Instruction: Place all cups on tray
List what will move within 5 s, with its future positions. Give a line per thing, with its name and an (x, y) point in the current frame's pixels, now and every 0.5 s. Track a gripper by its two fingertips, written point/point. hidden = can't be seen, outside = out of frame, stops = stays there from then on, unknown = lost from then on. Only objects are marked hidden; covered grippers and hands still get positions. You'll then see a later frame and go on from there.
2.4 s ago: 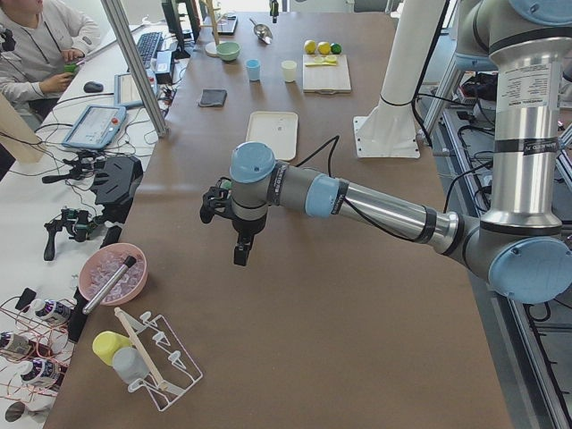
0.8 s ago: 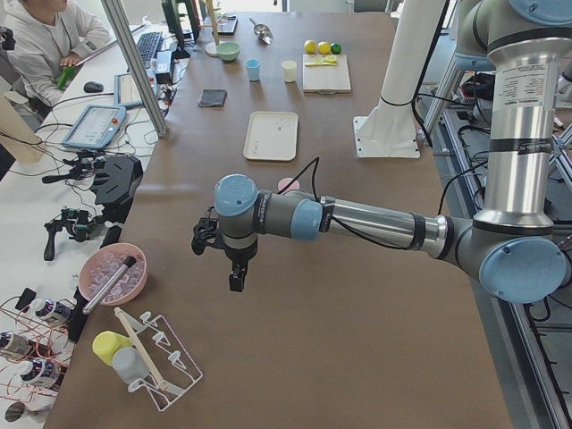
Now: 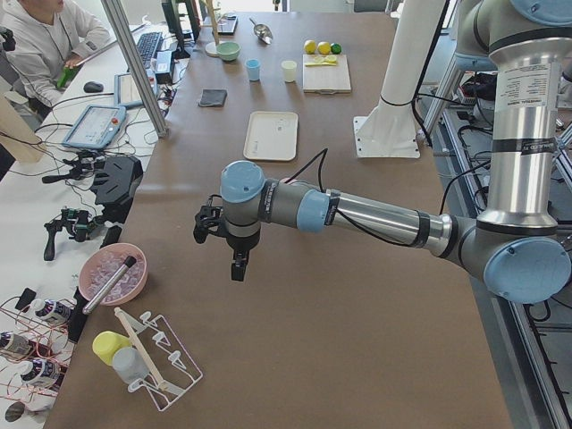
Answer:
pink cup: (289, 191) (289, 191) (289, 191) (289, 191) (289, 191) (289, 191) (289, 191) (288, 189) (286, 177) (280, 158) (275, 140)
cream cup: (289, 71) (289, 71) (289, 71) (289, 71) (289, 71) (288, 71) (286, 72) (285, 76) (283, 86) hidden hidden
robot's left gripper: (240, 277)/(247, 248) (242, 243)/(247, 216) (261, 207)/(263, 184) (273, 204)/(274, 183) (275, 204)/(276, 183) (282, 203)/(283, 184) (290, 204)/(289, 188) (290, 199)/(290, 194) (287, 182)/(287, 181) (278, 151)/(278, 151) (275, 142)/(275, 142)
robot's right gripper: (278, 15)/(276, 8) (279, 21)/(278, 15) (283, 34)/(282, 28) (287, 51)/(286, 44) (289, 63)/(288, 56) (291, 67)/(291, 63) (290, 67)/(290, 67) (285, 68)/(285, 68) (286, 82)/(286, 82) (292, 98)/(292, 98) (288, 104)/(288, 104)

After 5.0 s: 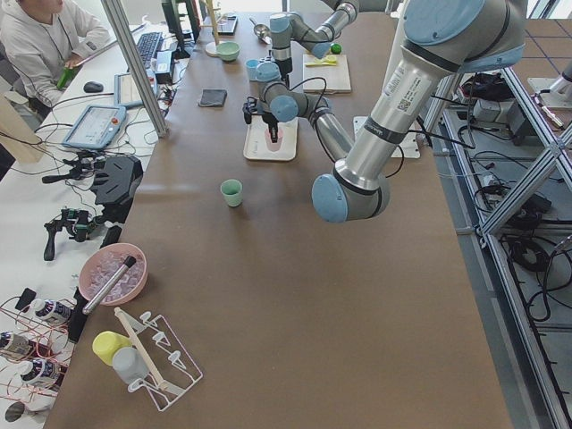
blue cup: (253, 70) (253, 70) (253, 70) (253, 70) (253, 70) (252, 70) (251, 70) (251, 70) (251, 71) (252, 80) (253, 88)
robot's left gripper: (275, 142)/(275, 142) (278, 143)/(278, 143) (277, 145)/(276, 132) (254, 156)/(256, 139) (241, 165)/(244, 149) (241, 167)/(243, 151) (241, 168)/(244, 152) (240, 170)/(242, 154) (233, 194)/(239, 177) (228, 206)/(232, 188) (228, 207)/(231, 193)
robot's right gripper: (288, 104)/(288, 104) (283, 102)/(284, 98) (269, 73)/(271, 66) (263, 63)/(263, 55) (260, 67)/(261, 58) (253, 66)/(255, 57) (251, 67)/(252, 58) (255, 73)/(255, 66) (253, 71)/(253, 71) (250, 78)/(250, 78) (255, 89)/(256, 89)

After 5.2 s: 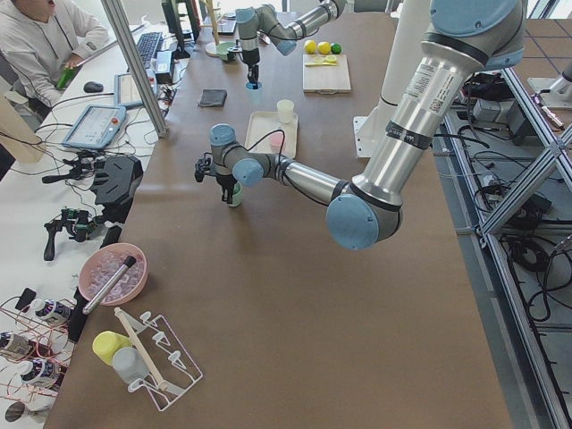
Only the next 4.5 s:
green cup: (231, 193) (232, 177) (243, 160) (254, 143) (258, 143) (259, 144) hidden hidden hidden (259, 144)
blue cup: (254, 92) (259, 99) hidden hidden hidden hidden hidden (265, 110) stops
robot's left gripper: (229, 205)/(231, 199) (231, 188)/(232, 187) (240, 158)/(240, 157) (256, 148)/(256, 148) (260, 149)/(260, 147) (256, 151)/(255, 140) (243, 165)/(245, 148) (224, 209)/(234, 190) (227, 245)/(239, 222) (235, 255)/(245, 231)
robot's right gripper: (257, 93)/(258, 93) (262, 100)/(262, 100) (267, 107)/(267, 107) (264, 105)/(266, 100) (260, 88)/(263, 80) (257, 76)/(260, 69) (258, 58)/(258, 50) (261, 44)/(260, 36) (263, 36)/(262, 29) (264, 34)/(264, 26)

